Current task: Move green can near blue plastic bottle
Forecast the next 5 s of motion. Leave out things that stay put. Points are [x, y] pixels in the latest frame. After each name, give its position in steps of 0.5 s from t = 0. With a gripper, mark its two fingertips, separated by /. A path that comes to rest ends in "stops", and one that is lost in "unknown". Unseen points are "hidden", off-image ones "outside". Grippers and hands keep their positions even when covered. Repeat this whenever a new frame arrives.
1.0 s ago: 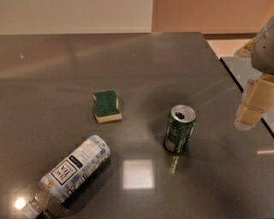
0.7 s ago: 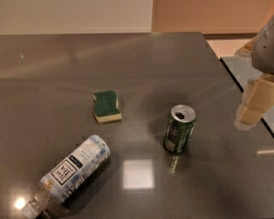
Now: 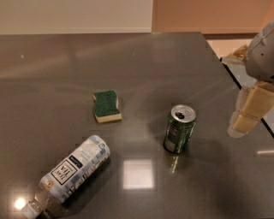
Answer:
green soda can: [179, 129] [179, 129] [179, 129] [179, 129] [179, 129] [172, 132] [165, 135] [155, 139] [141, 146] [130, 148] [124, 149]
robot gripper: [222, 61]/[233, 135] [206, 73]/[218, 145] [193, 82]/[207, 150] [183, 90]/[196, 152] [173, 99]/[185, 154] [165, 104]/[175, 152] [157, 109]/[164, 149] [146, 115]/[153, 151] [131, 124]/[139, 160] [119, 125]/[127, 162] [112, 126]/[121, 163]

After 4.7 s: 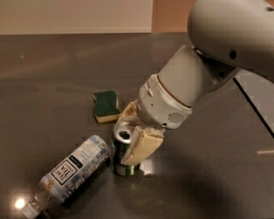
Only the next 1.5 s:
green soda can: [126, 149] [122, 149] [119, 149] [116, 149]
robot gripper: [115, 126]/[123, 163] [111, 126]/[120, 164] [107, 127]/[116, 164] [104, 127]/[113, 165]

